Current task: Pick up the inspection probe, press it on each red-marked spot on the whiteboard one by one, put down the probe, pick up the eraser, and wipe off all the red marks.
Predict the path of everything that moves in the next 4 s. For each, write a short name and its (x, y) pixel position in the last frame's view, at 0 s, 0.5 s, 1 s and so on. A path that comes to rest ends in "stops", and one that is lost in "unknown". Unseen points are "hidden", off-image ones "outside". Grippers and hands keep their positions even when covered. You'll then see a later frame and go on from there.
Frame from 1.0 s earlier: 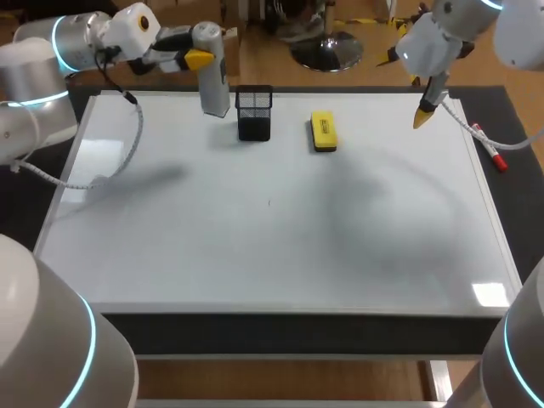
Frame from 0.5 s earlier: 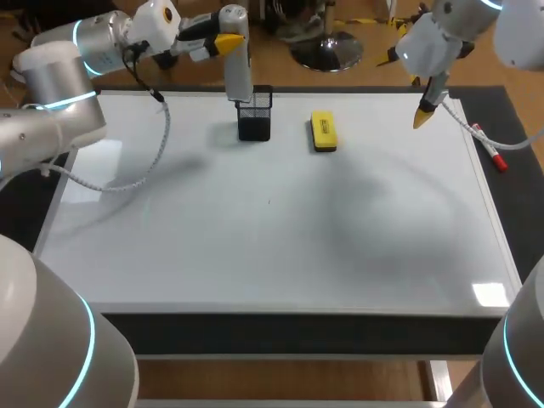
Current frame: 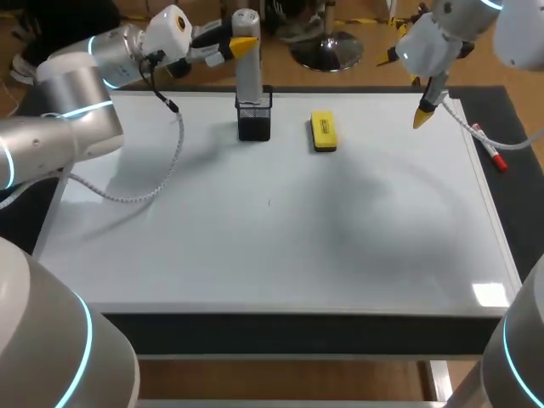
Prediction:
gray inspection probe: (247, 56) (251, 55) (254, 59) (253, 65) (253, 72) (254, 77) (254, 81) (256, 87) (256, 90)
robot's left gripper: (251, 28) (256, 26) (257, 30) (258, 37) (256, 45) (257, 50) (257, 54) (259, 61) (259, 64)

